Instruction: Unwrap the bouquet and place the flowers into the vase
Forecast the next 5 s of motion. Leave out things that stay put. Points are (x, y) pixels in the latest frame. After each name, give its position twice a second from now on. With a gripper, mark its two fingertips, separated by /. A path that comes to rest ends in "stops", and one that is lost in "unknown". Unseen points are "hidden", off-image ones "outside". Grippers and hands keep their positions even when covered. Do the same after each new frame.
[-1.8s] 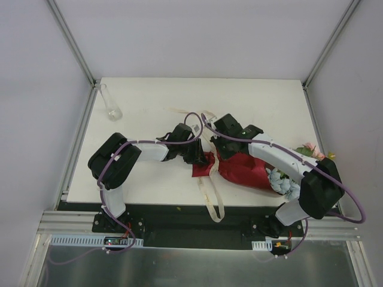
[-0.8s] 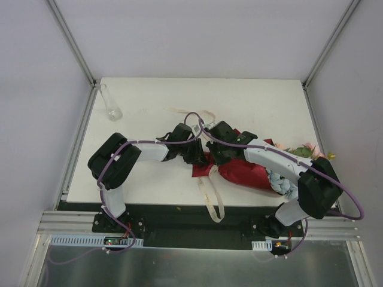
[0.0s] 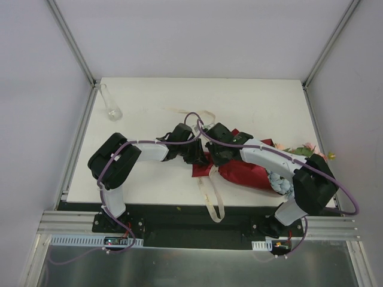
cream ribbon: (210, 167) (210, 167) (210, 167) (210, 164) (210, 155) (228, 128) (227, 137) (219, 157) (219, 161) (208, 159) (166, 139)
robot's left gripper: (204, 163)/(208, 163) (204, 163)/(208, 163) (204, 163)/(208, 163) (205, 163)/(208, 163) (205, 163)/(209, 163) (206, 163)/(209, 163) (203, 162)/(210, 161) (197, 135)/(209, 144) (216, 141)/(222, 160) (222, 139)/(222, 139) (135, 102)/(135, 102)
robot's right gripper: (215, 163)/(217, 163) (215, 161)/(216, 161) (215, 159)/(215, 159) (211, 153)/(211, 153) (209, 137)/(209, 137) (242, 82)/(242, 82) (248, 74)/(248, 74) (229, 116)/(229, 116) (222, 124)/(222, 124) (223, 127)/(223, 127) (224, 131)/(235, 125)

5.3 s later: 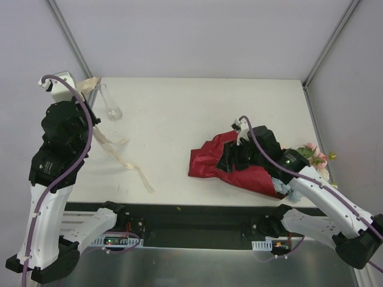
cream ribbon: (111, 145) (115, 167) stops
red wrapping paper: (239, 162) (239, 162) (239, 162) (241, 155) (244, 140) (244, 139) (244, 139) (244, 139) (244, 139) (239, 142) (234, 154)
white rose stem: (287, 172) (287, 172) (287, 172) (289, 167) (286, 160) stops
peach rose stem: (263, 157) (263, 157) (263, 157) (266, 152) (266, 139) stops
pink rose stem: (286, 158) (286, 158) (286, 158) (289, 154) (291, 148) stops
blue flower stem: (275, 179) (275, 179) (275, 179) (276, 174) (274, 162) (274, 162) (274, 162) (274, 162) (274, 162) (271, 162) (270, 161)
robot's left gripper: (86, 102)/(86, 102) (106, 139)/(106, 139) (96, 152)/(102, 148) (108, 141)/(129, 133) (165, 132)/(181, 132) (177, 138)/(192, 142) (171, 146)/(186, 151) (172, 147)/(187, 151) (172, 148)/(187, 151) (172, 145)/(187, 149) (170, 136)/(186, 140)
robot's right gripper: (217, 165)/(228, 161) (222, 183)/(234, 183) (230, 187)/(243, 190) (240, 180)/(253, 183) (231, 155)/(244, 156) (247, 111)/(262, 116) (251, 111)/(262, 117) (250, 114)/(262, 119) (249, 116)/(261, 121) (231, 124)/(242, 127) (210, 188)/(220, 183)

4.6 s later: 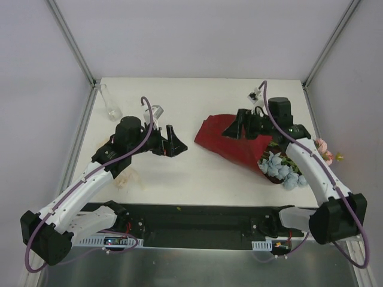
red wrapping paper: (238, 142) (232, 158) (230, 162) (229, 163) (232, 152) (235, 143) (233, 142) (232, 149) (235, 151) (233, 151) (225, 148)
robot's left gripper: (172, 143)/(187, 146) (174, 136)/(189, 138) (201, 160)/(212, 162) (197, 171)/(206, 173) (194, 175)/(202, 177) (194, 168)/(205, 171) (194, 168)/(207, 171) (191, 166)/(205, 170) (189, 163)/(202, 167) (181, 160)/(195, 165) (174, 161)/(188, 166)
robot's right gripper: (223, 134)/(233, 134) (214, 191)/(223, 184) (235, 161)/(249, 162) (227, 175)/(239, 174) (234, 128)/(247, 127) (229, 100)/(243, 97) (212, 95)/(225, 93) (200, 110)/(212, 113) (237, 109)/(248, 117) (187, 124)/(199, 126) (175, 128)/(188, 129)

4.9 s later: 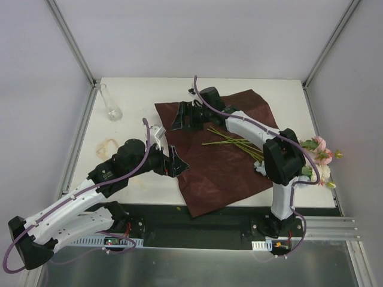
white rose stem: (285, 161) (285, 161) (285, 161) (285, 161) (285, 161) (284, 159) (284, 150) (281, 116) (262, 89) (240, 80) (227, 84)
robot's left gripper: (174, 160)/(189, 165) (172, 161)/(187, 168) (170, 162)/(185, 169) (168, 161)/(184, 169) (166, 161)/(182, 169) (165, 159)/(181, 168) (164, 160)/(180, 169) (165, 154)/(180, 164) (175, 130)/(190, 134) (208, 119)/(219, 121) (221, 112)/(228, 114)
robot's right gripper: (172, 128)/(184, 129) (230, 117)/(241, 127) (251, 135)/(252, 142) (252, 144)/(252, 148) (254, 147)/(254, 151) (253, 148)/(253, 150) (257, 143)/(257, 143) (260, 127)/(260, 127) (248, 120)/(248, 120) (231, 127)/(231, 127) (225, 136)/(225, 136)

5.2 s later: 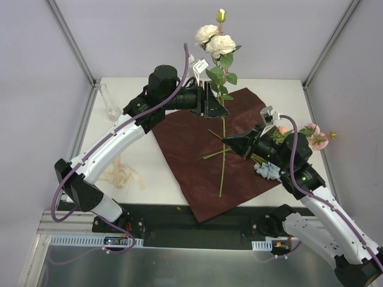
white rose stem: (221, 87) (218, 91) (126, 41) (64, 10) (58, 7) (59, 9) (61, 12) (65, 23) (68, 34) (68, 44) (60, 51)
robot's left gripper: (224, 111)/(229, 112) (226, 111)/(226, 111) (134, 49)/(135, 49) (56, 10)/(57, 10) (58, 15)/(58, 15) (56, 15)/(57, 15) (64, 18)/(65, 18) (73, 28)/(73, 28) (76, 43)/(76, 43) (83, 57)/(83, 56) (82, 63)/(87, 60)
robot's right gripper: (223, 138)/(223, 138) (221, 141)/(223, 139) (231, 138)/(247, 132) (231, 140)/(248, 135) (232, 141)/(249, 136) stops

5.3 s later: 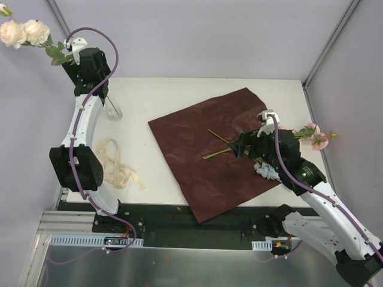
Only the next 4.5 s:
peach rose stem: (263, 140) (263, 140) (263, 140) (263, 140) (263, 140) (266, 136) (269, 125) (254, 105) (222, 105) (211, 106)
robot's left gripper: (77, 75)/(96, 67) (80, 85)/(102, 74) (139, 122)/(153, 119) (173, 157)/(185, 159) (173, 157)/(185, 159) (173, 157)/(184, 159) (173, 157)/(184, 159) (177, 148)/(188, 151) (200, 127)/(209, 131) (213, 118)/(214, 119)
robot's right gripper: (230, 143)/(247, 139) (229, 141)/(247, 142) (248, 135)/(255, 141) (245, 136)/(249, 142) (244, 140)/(247, 144) (246, 141)/(247, 142) (250, 135)/(250, 135) (246, 119)/(246, 119) (211, 139)/(211, 139) (206, 143)/(206, 143)

